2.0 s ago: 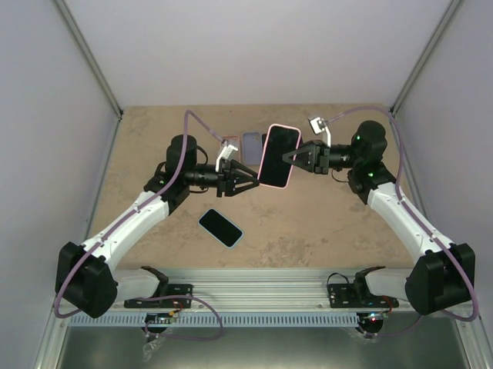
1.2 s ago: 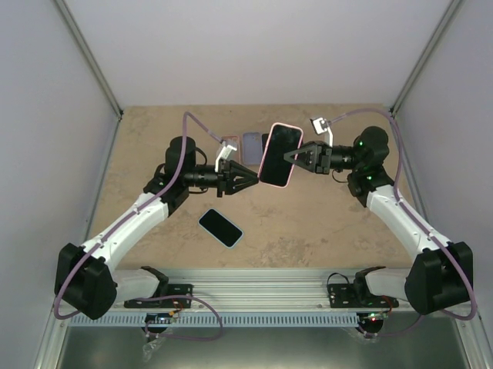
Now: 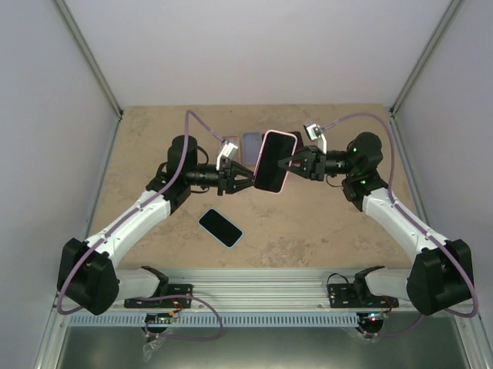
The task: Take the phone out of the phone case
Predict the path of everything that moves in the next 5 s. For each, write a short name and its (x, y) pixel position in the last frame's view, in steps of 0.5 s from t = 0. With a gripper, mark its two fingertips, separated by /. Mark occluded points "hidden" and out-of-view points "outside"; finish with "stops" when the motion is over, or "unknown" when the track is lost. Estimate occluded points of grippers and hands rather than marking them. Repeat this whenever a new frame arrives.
pink phone case: (275, 161) (272, 163) (270, 163) (269, 166) (267, 164) (265, 156) (259, 148) (254, 146) (252, 147) stops
black phone with magenta edges: (275, 161) (272, 163) (270, 163) (269, 166) (267, 164) (265, 156) (259, 147) (254, 146) (252, 146) stops
robot's left gripper: (258, 177)/(259, 179) (257, 180)/(257, 181) (256, 178)/(255, 180) (258, 176)/(257, 179) (256, 175)/(256, 176) (256, 168)/(256, 168) (252, 161)/(252, 160) (248, 159)/(249, 158) (247, 158)/(248, 157) (247, 158)/(248, 156) (245, 155)/(246, 153)
robot's right gripper: (278, 164)/(278, 163) (275, 167)/(274, 166) (273, 165)/(272, 163) (272, 169)/(272, 167) (269, 167)/(269, 166) (269, 157)/(272, 150) (272, 144)/(288, 129) (257, 156)/(273, 132) (244, 168)/(256, 144) (245, 169)/(254, 149) (247, 165)/(252, 152)

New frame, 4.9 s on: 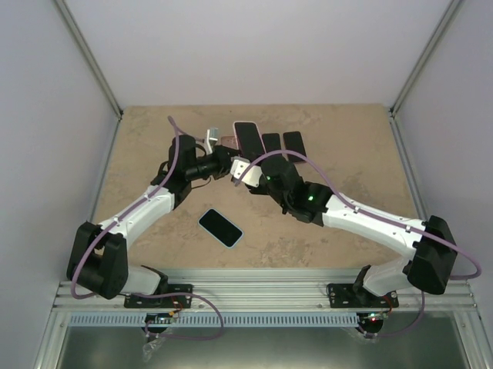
pink phone case: (250, 144) (249, 144) (249, 145) (247, 146) (244, 151) (235, 149) (232, 167) (243, 178) (253, 184) (255, 188) (253, 189)
black phone with magenta edges: (250, 143) (249, 144) (249, 144) (248, 145) (249, 147) (252, 141) (272, 134) (280, 133) stops
robot's left gripper: (246, 156)/(247, 154) (245, 157)/(246, 155) (245, 159)/(246, 158) (245, 156)/(246, 154) (244, 161)/(244, 160) (236, 163)/(237, 162) (228, 174)/(229, 173) (241, 196)/(243, 195) (247, 195)/(249, 194) (249, 197)/(252, 195) (241, 198)/(253, 190)
robot's right gripper: (247, 167)/(252, 152) (244, 164)/(250, 150) (247, 164)/(252, 152) (249, 155)/(249, 152) (250, 155)/(251, 152) (254, 148)/(256, 146) (279, 140)/(281, 137) (292, 139)/(294, 137) (290, 141)/(292, 138) stops

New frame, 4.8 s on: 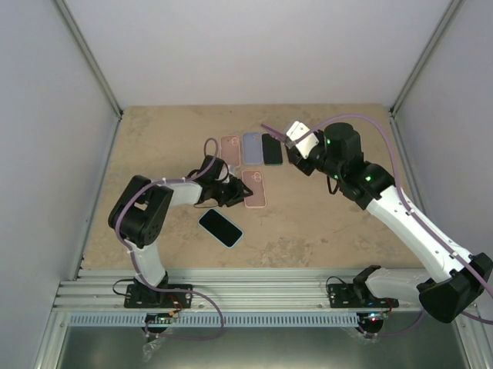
black phone with magenta edges: (280, 135) (282, 131) (281, 123) (268, 121) (266, 119) (263, 121) (259, 124) (258, 127) (249, 128) (249, 138) (256, 150)
robot's left gripper: (245, 198)/(252, 193) (239, 188)/(254, 180) (238, 146)/(246, 137) (245, 135)/(248, 122) (247, 131)/(247, 119) (248, 134)/(247, 121) (252, 132)/(252, 125) (252, 131)/(252, 130) (242, 130)/(242, 129) (242, 144)/(243, 144) (247, 157)/(247, 157)
robot's right gripper: (289, 141)/(291, 139) (287, 142)/(289, 140) (290, 130)/(291, 127) (269, 132)/(270, 129) (264, 132)/(265, 130) (265, 137)/(266, 135) (260, 143)/(260, 141) (260, 148)/(260, 146) (261, 164)/(262, 143) (277, 166)/(292, 131) (275, 173)/(280, 163)

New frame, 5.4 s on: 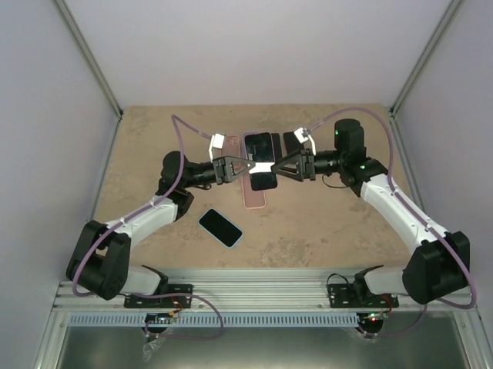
black phone with magenta edges: (261, 161) (264, 165) (278, 166) (279, 175) (280, 184) (278, 185) stops
robot's left gripper: (255, 164)/(255, 164) (258, 167)/(258, 168) (256, 160)/(262, 164) (245, 157)/(257, 161) (242, 156)/(255, 159) (240, 155)/(253, 158) (239, 155)/(252, 156) (237, 155)/(251, 156) (229, 152)/(245, 154) (220, 159)/(236, 176) (215, 186)/(216, 214)
robot's right gripper: (274, 169)/(274, 165) (273, 166)/(273, 166) (285, 167)/(286, 167) (287, 179)/(288, 179) (285, 183)/(286, 183) (284, 183)/(285, 184) (282, 181)/(286, 184) (280, 181)/(289, 187) (280, 179)/(292, 185) (285, 169)/(297, 169) (289, 165)/(302, 160)

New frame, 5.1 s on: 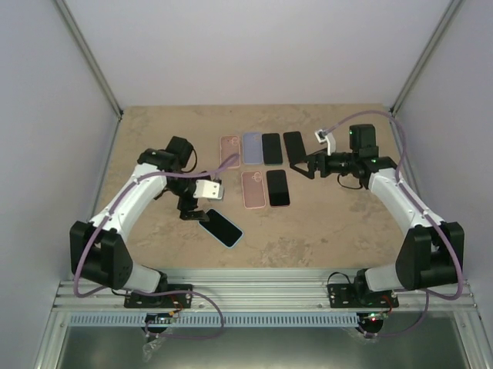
light blue phone case: (220, 228) (220, 228) (220, 228) (222, 229) (230, 224) (243, 195) (256, 166) (260, 160) (262, 158) (266, 156) (271, 153)
black phone: (220, 228) (220, 228) (220, 228) (222, 229) (230, 224) (243, 195) (256, 166) (260, 160) (262, 158) (266, 156) (271, 153)
robot's left gripper: (213, 192)/(208, 220) (218, 209)/(202, 232) (221, 212)/(205, 234) (223, 216)/(208, 238) (232, 217)/(224, 237) (246, 181)/(255, 200) (246, 163)/(263, 176) (248, 159)/(266, 169) (249, 160)/(268, 170) (248, 159)/(267, 169) (244, 153)/(260, 165)
robot's right gripper: (291, 165)/(303, 159) (294, 165)/(307, 160) (295, 164)/(307, 160) (295, 164)/(307, 159) (296, 163)/(309, 158) (298, 144)/(311, 142) (287, 143)/(297, 144) (272, 147)/(279, 147) (263, 154)/(268, 155) (265, 156)/(267, 156) (277, 149)/(278, 149)

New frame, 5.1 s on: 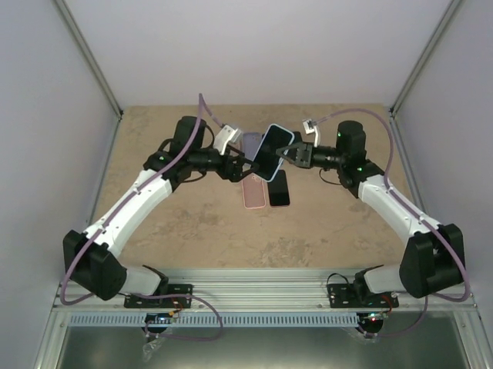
light blue phone case: (272, 152) (275, 160) (277, 165) (278, 164) (278, 164) (279, 164) (279, 164) (280, 164) (278, 165) (273, 168) (271, 172)
black phone: (272, 152) (275, 160) (277, 165) (278, 164) (278, 164) (279, 164) (279, 164) (279, 165) (277, 166) (273, 169) (270, 172)
robot's left gripper: (244, 156)/(258, 167) (250, 182)/(253, 193) (251, 183)/(253, 191) (252, 179)/(253, 186) (253, 178)/(254, 183) (253, 180)/(254, 183) (254, 181)/(254, 184) (255, 181)/(255, 183) (255, 181)/(255, 185) (255, 184)/(255, 186) (263, 184)/(262, 187)
robot's right gripper: (278, 151)/(279, 151) (283, 159)/(282, 158) (284, 164)/(284, 162) (284, 164)/(283, 163) (285, 162)/(284, 161) (286, 163)/(285, 161) (286, 163)/(285, 161) (287, 164)/(286, 162) (285, 164)/(284, 162) (278, 168)/(277, 166) (276, 171)/(275, 170)

